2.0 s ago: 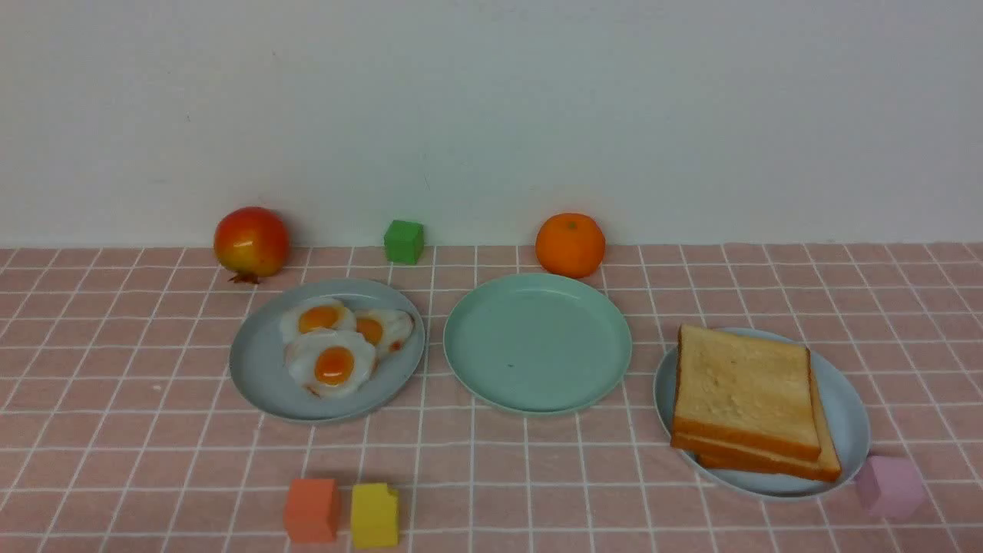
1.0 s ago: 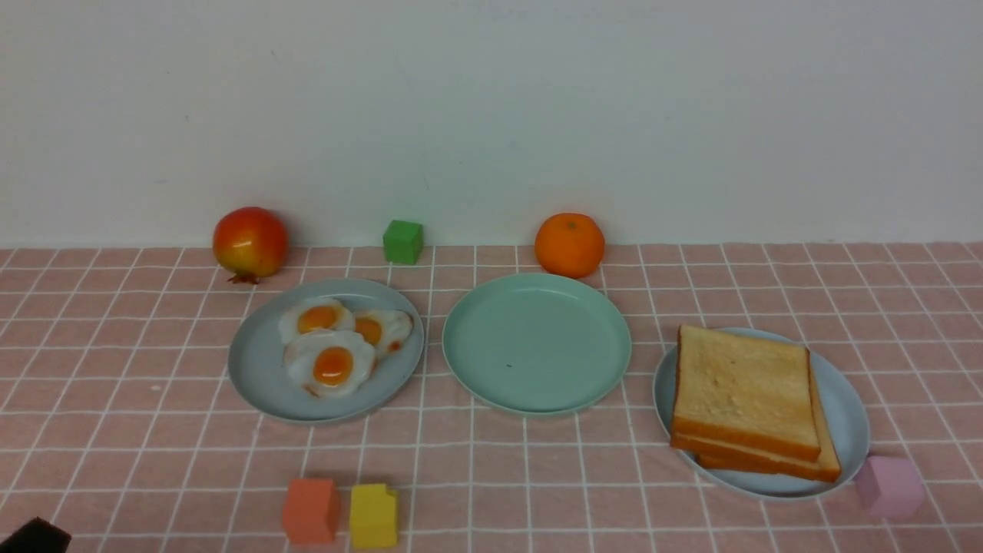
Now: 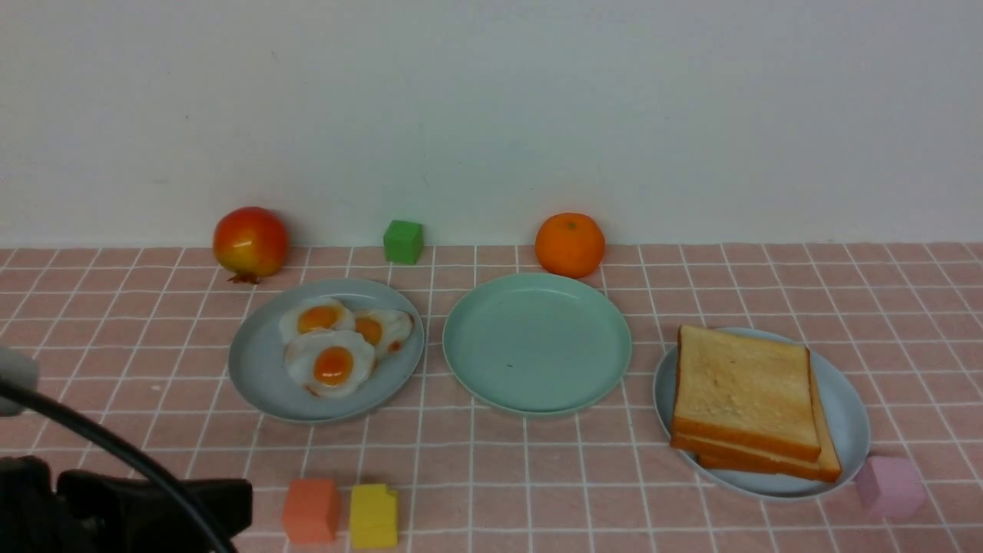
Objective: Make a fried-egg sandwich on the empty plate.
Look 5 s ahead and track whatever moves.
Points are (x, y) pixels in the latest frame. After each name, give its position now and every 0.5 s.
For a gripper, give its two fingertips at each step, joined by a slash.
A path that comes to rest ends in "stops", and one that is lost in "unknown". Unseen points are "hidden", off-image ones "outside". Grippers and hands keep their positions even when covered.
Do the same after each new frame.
toast slice: (745, 390) (745, 390) (745, 390) (745, 390) (745, 390) (745, 390) (750, 376) (635, 323) (560, 332) (543, 342) (542, 344)
robot's left gripper: (236, 497)/(237, 498) (268, 455)/(269, 455) (305, 484)/(307, 486) (314, 513)/(315, 515) (315, 516)/(316, 517) (315, 516)/(316, 518) (314, 518)/(315, 519) (283, 458)/(284, 459) (252, 443)/(253, 444) (252, 443)/(254, 445) (263, 437)/(264, 438)
robot's right gripper: outside outside (907, 432)/(908, 431) (761, 451)/(775, 416) (743, 451)/(760, 407) (742, 453)/(753, 417) (751, 431)/(754, 422) (601, 350)/(604, 340) (544, 364)/(546, 355) (544, 381)/(551, 348) (633, 322)/(661, 284)

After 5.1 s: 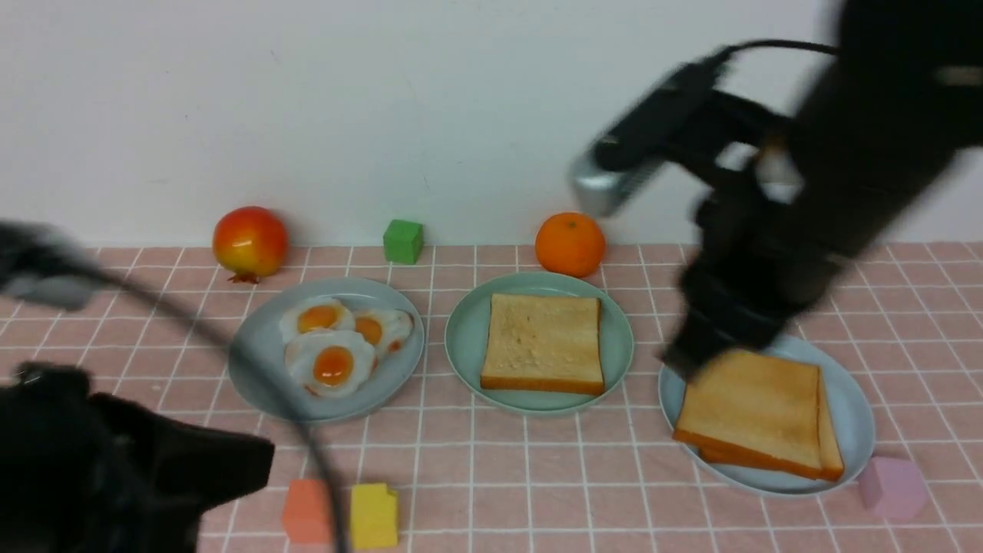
robot's left gripper: (262, 454)/(263, 454) (281, 378)/(283, 378) (258, 364)/(286, 357) (278, 356)/(309, 349) (281, 365)/(312, 360) (281, 352)/(312, 346) (292, 356)/(314, 352) (303, 339)/(304, 338) (345, 319)/(347, 319) (347, 339)/(365, 345) (352, 334)/(396, 353)
robot's right gripper: (680, 339)/(699, 314) (859, 516)/(859, 514) (903, 441)/(903, 438) (938, 441)/(939, 437) (936, 445)/(937, 441) (936, 445)/(937, 440) (936, 447)/(937, 441) (938, 460)/(939, 453) (938, 461)/(939, 454) (949, 495)/(950, 486) (948, 491)/(949, 480)

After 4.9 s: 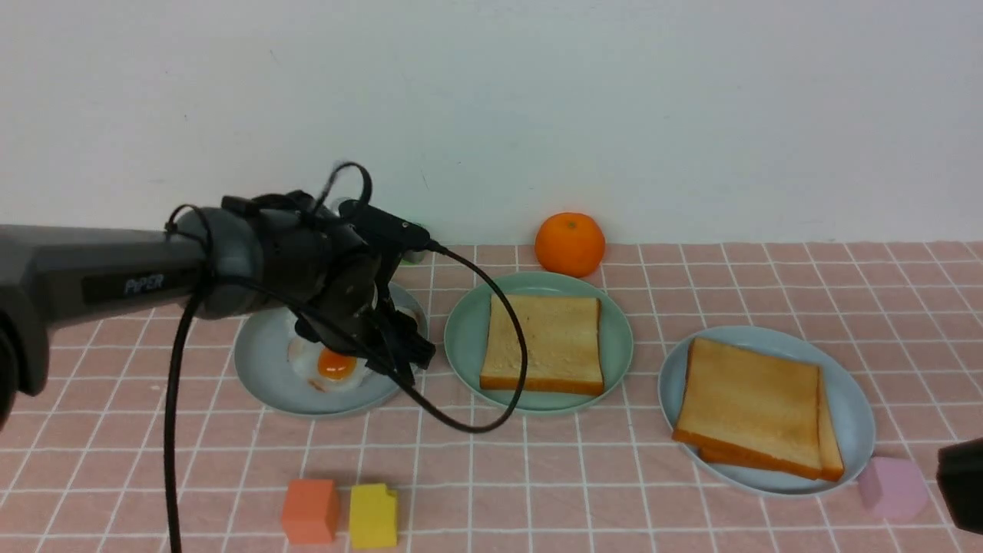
fried egg: (333, 359) (332, 356) (327, 353) (323, 349) (323, 349) (322, 349) (320, 349) (325, 337) (338, 309) hidden hidden
robot's left gripper: (350, 336)/(395, 353) (353, 330)/(395, 352) (361, 338)/(384, 350) (367, 345)/(375, 350) (360, 330)/(362, 331) (348, 331)/(382, 354) (339, 335)/(373, 359) (349, 350)/(362, 358) (343, 289)/(350, 292) (378, 265)/(385, 269) (563, 309)/(568, 315)
robot's right gripper: (948, 491)/(949, 480) (948, 492)/(949, 479) (948, 493)/(949, 479) (949, 514)/(950, 499) (950, 517)/(950, 501) (953, 525)/(953, 509) (952, 529)/(952, 512) (953, 530)/(953, 513) (952, 531)/(952, 512) (967, 495)/(970, 478) outside

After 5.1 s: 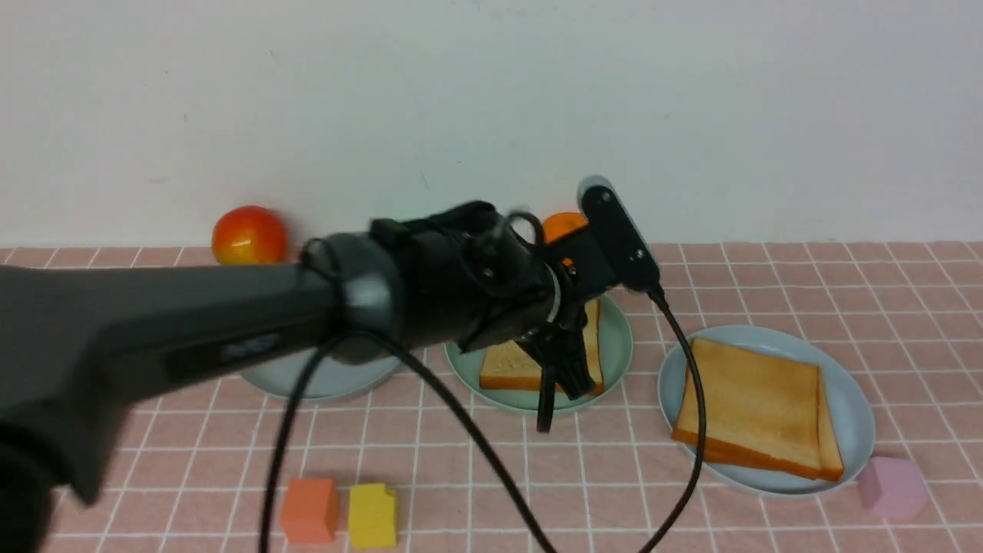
toast slice: (751, 406) (751, 406) (751, 406) (751, 406) (751, 406) (751, 405) (751, 404) (751, 402) (729, 366) (663, 262) (553, 302)
robot's left gripper: (567, 312)/(571, 318) (580, 331)/(582, 337) (573, 336)/(578, 346) (563, 334)/(583, 366) (620, 296)/(622, 297) (340, 526)/(342, 528) outside outside outside outside (163, 480)/(165, 481)
robot's right gripper: outside outside outside outside outside (835, 415)/(841, 410) (734, 457)/(757, 404) (736, 459)/(749, 415) (746, 457)/(755, 427) (671, 299)/(679, 286) (532, 326)/(538, 314)

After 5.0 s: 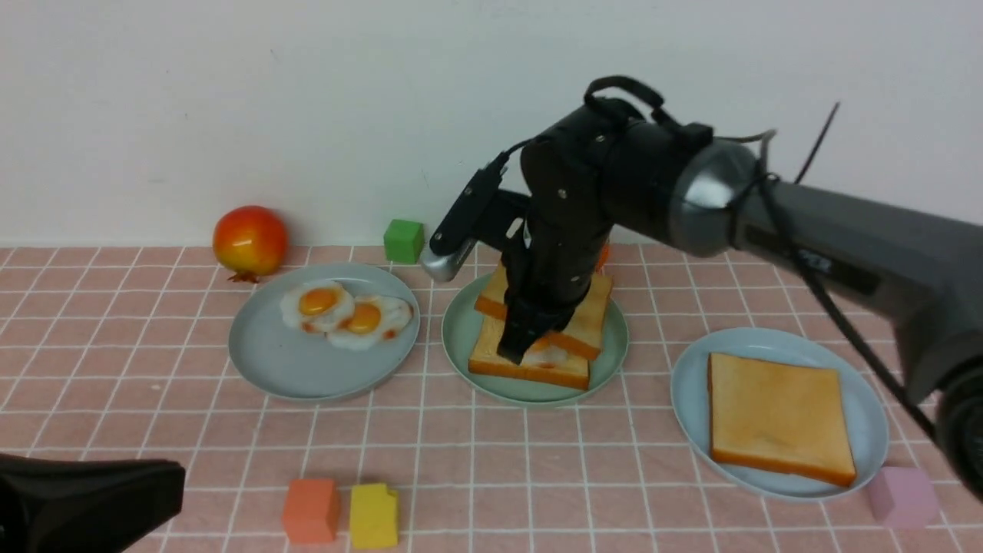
robot's left gripper: (163, 480)/(165, 481) (163, 480)/(165, 481) (163, 480)/(165, 480) (173, 463)/(175, 464) outside outside outside outside outside outside outside
robot's right gripper: (531, 327)/(536, 315) (527, 362)/(531, 350) (523, 366)/(530, 344) (560, 266)/(593, 225) (930, 418)/(931, 417) (981, 432)/outside outside outside outside stops

